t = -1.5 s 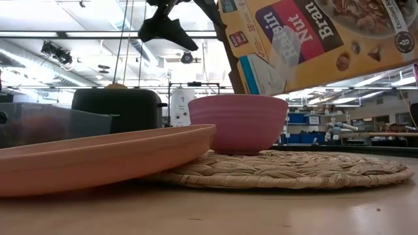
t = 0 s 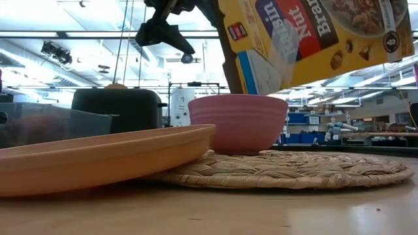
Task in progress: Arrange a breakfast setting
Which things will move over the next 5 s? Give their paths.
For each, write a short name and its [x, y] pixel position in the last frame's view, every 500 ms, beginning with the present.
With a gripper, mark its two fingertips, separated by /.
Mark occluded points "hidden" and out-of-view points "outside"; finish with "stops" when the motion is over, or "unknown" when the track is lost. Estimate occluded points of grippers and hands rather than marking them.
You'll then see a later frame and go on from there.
yellow Raisin Nut Bran cereal box: [312, 25] [313, 28] [313, 31] [314, 31] [310, 24] [311, 24] [316, 19] [321, 13] [327, 6] hidden hidden
pink ribbed bowl: [238, 123] [248, 119] [257, 116] [241, 121] [238, 122] stops
robot's left gripper: [195, 54]/[217, 27] [195, 55]/[217, 27] [195, 55]/[216, 28] [195, 55]/[216, 28] [195, 55]/[216, 28] [194, 53]/[216, 25] [193, 36]/[213, 5] [203, 13]/outside outside outside outside
robot's right gripper: outside/[342, 3] outside/[341, 12] outside/[340, 7] outside/[341, 6] outside/[340, 3] outside/[340, 2] outside outside/[356, 2] outside outside outside

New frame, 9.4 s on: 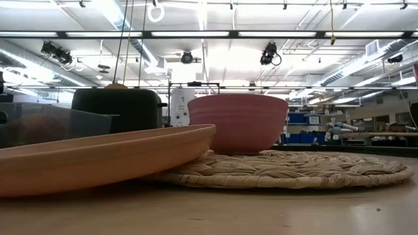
yellow Raisin Nut Bran cereal box: hidden hidden hidden [247, 1] [299, 38] [323, 79] [331, 91] [336, 94] [339, 96] stops
robot's right gripper: outside outside outside outside [295, 4]/[301, 8] [313, 66]/[321, 67] [322, 81]/[331, 81] [325, 74]/[342, 75] [336, 37]/[353, 42] outside/[336, 1] outside

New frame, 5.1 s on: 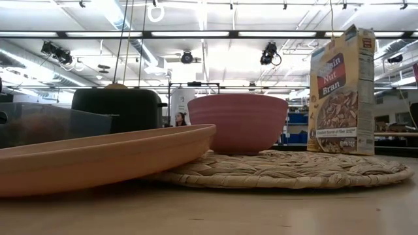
metal spoon: hidden hidden hidden hidden hidden hidden hidden hidden hidden [212, 86] [229, 32]
robot's right gripper: outside outside outside [195, 38]/[211, 49] [215, 94]/[231, 101] [221, 104]/[235, 111] [215, 108]/[226, 117] [217, 108]/[222, 113] [216, 105]/[216, 106] [216, 77]/[216, 77] outside

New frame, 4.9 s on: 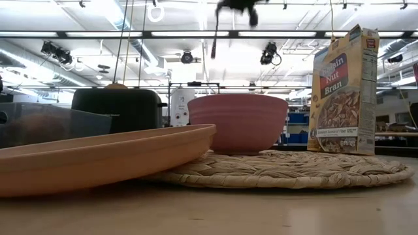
metal spoon: [216, 33] [285, 30] [345, 35] [360, 74] [356, 131] [347, 143] [342, 137] [338, 141] [334, 151] stops
robot's right gripper: [218, 5]/[218, 6] outside [297, 26]/[298, 27] [304, 78]/[305, 78] [307, 128]/[308, 127] [304, 142]/[305, 142] [303, 131]/[304, 130] [305, 146]/[306, 145] [295, 143]/[307, 141] [292, 122]/[307, 123] [312, 152]/[328, 153]

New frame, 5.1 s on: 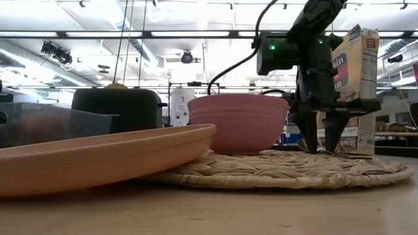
robot's left gripper: outside outside outside outside outside [95, 0]/outside [96, 59]/[115, 53] [113, 67]/[121, 61] [112, 88]/[110, 85] [116, 92]/[114, 91] [115, 91]/[115, 91]
robot's right gripper: [314, 156]/[329, 156] [319, 156]/[321, 156] [311, 151]/[315, 151] [311, 152]/[326, 153] [283, 95]/[296, 100] [246, 40]/[255, 48] [244, 14]/[254, 28] outside/[251, 16] outside/[247, 7] outside/[237, 13] outside/[234, 10]

